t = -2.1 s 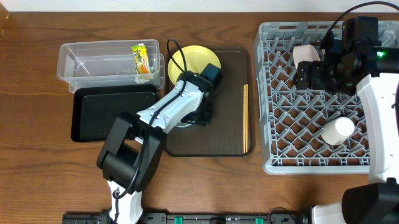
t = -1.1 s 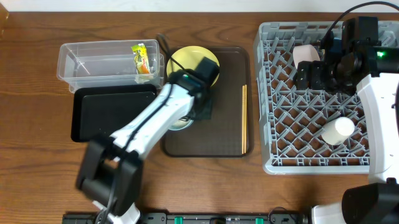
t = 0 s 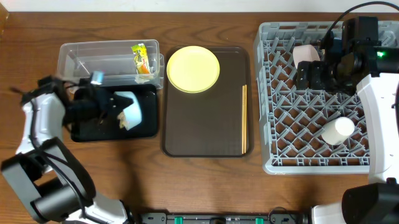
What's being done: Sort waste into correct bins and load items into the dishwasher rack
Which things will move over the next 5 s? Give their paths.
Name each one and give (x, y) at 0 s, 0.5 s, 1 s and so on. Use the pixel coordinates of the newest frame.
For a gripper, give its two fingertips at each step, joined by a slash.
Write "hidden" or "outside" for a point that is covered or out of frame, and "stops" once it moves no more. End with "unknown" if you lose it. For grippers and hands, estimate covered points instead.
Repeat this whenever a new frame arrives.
light blue bowl: (128, 110) (127, 107) (128, 104) (127, 102) (128, 104) (140, 106) (154, 108) (180, 116) (192, 125) (197, 128) (198, 125)
rice and food scraps: (123, 118) (119, 126) stops
robot's left gripper: (131, 103)/(131, 103) (126, 97)/(126, 97) (126, 97)/(125, 96) (124, 93)/(123, 93) (124, 93)/(123, 93) (123, 92)/(122, 92) (150, 97)/(151, 97) (194, 115)/(195, 115) (207, 127)/(209, 128) (197, 123)/(208, 125) (115, 115)/(135, 105)
robot's right gripper: (294, 80)/(326, 83) (294, 80)/(326, 83) (294, 80)/(326, 83) (294, 79)/(326, 82) (294, 80)/(326, 82) (294, 80)/(326, 83) (294, 80)/(327, 82) (294, 80)/(327, 83) (294, 80)/(327, 83) (291, 77)/(323, 80) (244, 82)/(273, 74)

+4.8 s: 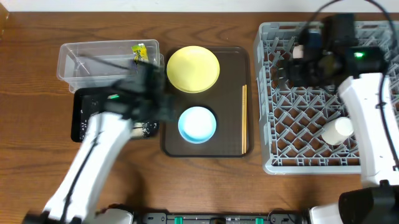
light blue bowl: (197, 125) (198, 126) (198, 126) (201, 119) (205, 113) (235, 61) hidden hidden (296, 17) (298, 26) (296, 34)
robot's left gripper: (151, 110)/(168, 108) (96, 125)/(116, 111) stops
robot's right gripper: (269, 77)/(300, 75) (219, 98)/(241, 89) (209, 120)/(221, 115) (215, 119)/(215, 119) (219, 113)/(219, 113) (260, 50)/(260, 50) (301, 28)/(301, 28) outside (303, 20)/(303, 20) (303, 35)/(303, 35) (312, 25)/(312, 25)

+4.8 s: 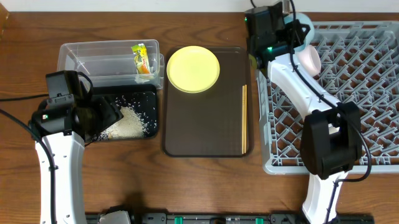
light blue bowl: (299, 32) (293, 38) (287, 44) hidden hidden hidden (277, 64) (277, 64) (277, 64) hidden hidden
yellow plate: (193, 69) (193, 69) (193, 69) (193, 69) (193, 69) (193, 69) (193, 69) (193, 73) (199, 71) (217, 52) (266, 54)
robot's right gripper: (310, 27)/(310, 27) (307, 30)/(307, 30) (298, 42)/(298, 41) (281, 49)/(301, 41) (242, 36)/(265, 28) (217, 55)/(237, 50) (208, 68)/(224, 66) (210, 78)/(218, 78) (221, 81)/(221, 81) (238, 52)/(238, 52) (300, 41)/(300, 41)

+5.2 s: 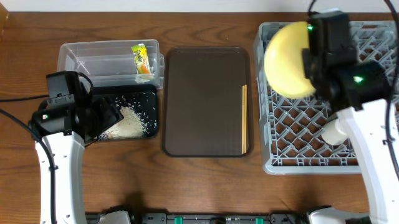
yellow plate: (294, 60) (327, 86) (331, 97) (323, 100) (318, 102) (319, 101) stops
robot's right gripper: (333, 51)/(333, 51) (361, 62)/(361, 62) (362, 70)/(362, 70) (341, 79)/(341, 79) (312, 81)/(341, 66) (274, 59)/(302, 51) (225, 87)/(244, 84) (224, 108)/(241, 109) (226, 113)/(243, 114) (227, 118)/(244, 120) (223, 119)/(241, 120)

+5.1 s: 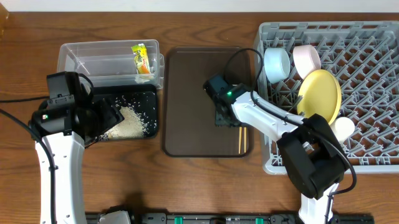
wooden chopstick: (241, 119) (233, 118) (231, 118) (231, 117) (268, 108) (274, 118) (276, 125) stops
robot's right gripper: (223, 120)/(241, 121) (223, 121)/(235, 122) (229, 122)/(229, 122) (228, 116)/(228, 116) (272, 109)/(272, 109) (278, 120)/(278, 120) (271, 125)/(280, 125) (271, 124)/(284, 124) (258, 95)/(270, 95) (232, 116)/(244, 115) (234, 122)/(245, 122)

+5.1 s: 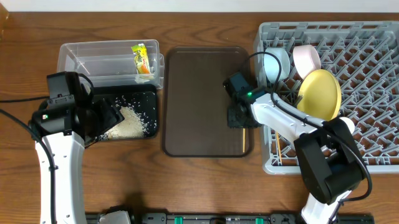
wooden chopstick: (244, 118) (242, 110) (240, 103) (270, 101) (279, 113) (276, 121) stops
robot's left gripper: (97, 130)/(118, 115) (97, 130)/(118, 115) (97, 130)/(118, 115) (97, 130)/(118, 115) (97, 129)/(118, 115) (97, 130)/(118, 115) (100, 127)/(122, 114) (118, 130)/(146, 123) (111, 135)/(142, 129) (112, 139)/(143, 133) (112, 139)/(143, 133)
robot's right gripper: (234, 122)/(245, 122) (241, 122)/(241, 122) (237, 116)/(237, 116) (269, 105)/(269, 105) (279, 114)/(279, 114) (273, 114)/(283, 114) (266, 107)/(280, 107) (269, 116)/(296, 120) (266, 118)/(299, 119) (273, 132)/(306, 134) (276, 139)/(311, 139)

